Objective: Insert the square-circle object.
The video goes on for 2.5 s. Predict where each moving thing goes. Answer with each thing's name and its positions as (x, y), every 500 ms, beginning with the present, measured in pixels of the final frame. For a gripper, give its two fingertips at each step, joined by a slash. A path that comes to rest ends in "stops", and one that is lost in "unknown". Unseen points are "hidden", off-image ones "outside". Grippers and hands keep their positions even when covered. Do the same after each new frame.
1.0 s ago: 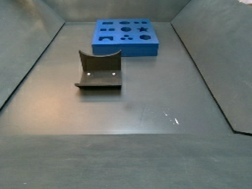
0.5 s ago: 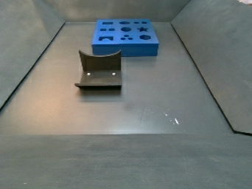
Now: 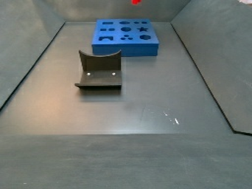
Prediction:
red two-pronged square-circle peg: (136, 1) (137, 2) (139, 5) (142, 8) (142, 10) (145, 13)
robot gripper: outside outside outside (144, 5)/(143, 3) (143, 6)/(142, 3) (146, 12)/(146, 9)

